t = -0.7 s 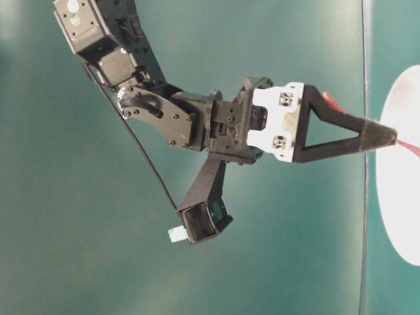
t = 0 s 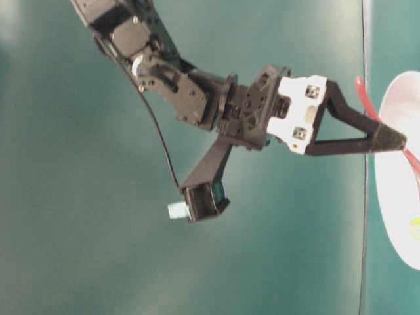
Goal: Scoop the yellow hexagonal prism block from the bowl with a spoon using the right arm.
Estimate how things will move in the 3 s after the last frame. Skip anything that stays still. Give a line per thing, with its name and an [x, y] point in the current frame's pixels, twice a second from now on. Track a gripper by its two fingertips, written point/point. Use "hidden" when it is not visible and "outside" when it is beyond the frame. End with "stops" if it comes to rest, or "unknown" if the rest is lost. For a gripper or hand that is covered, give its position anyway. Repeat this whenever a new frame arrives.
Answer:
red plastic spoon: [404, 150] [404, 147] [403, 136] [376, 136] [336, 133] [293, 129] [251, 125]
yellow hexagonal block: [417, 228] [419, 207] [415, 183] [382, 180] [339, 175] [294, 171] [250, 166]
robot's right gripper: [401, 157]/[388, 153] [400, 148]/[387, 145] [397, 122]/[382, 120] [367, 111]/[357, 110] [284, 127]/[285, 126] [227, 106]/[236, 109] [223, 92]/[234, 95]

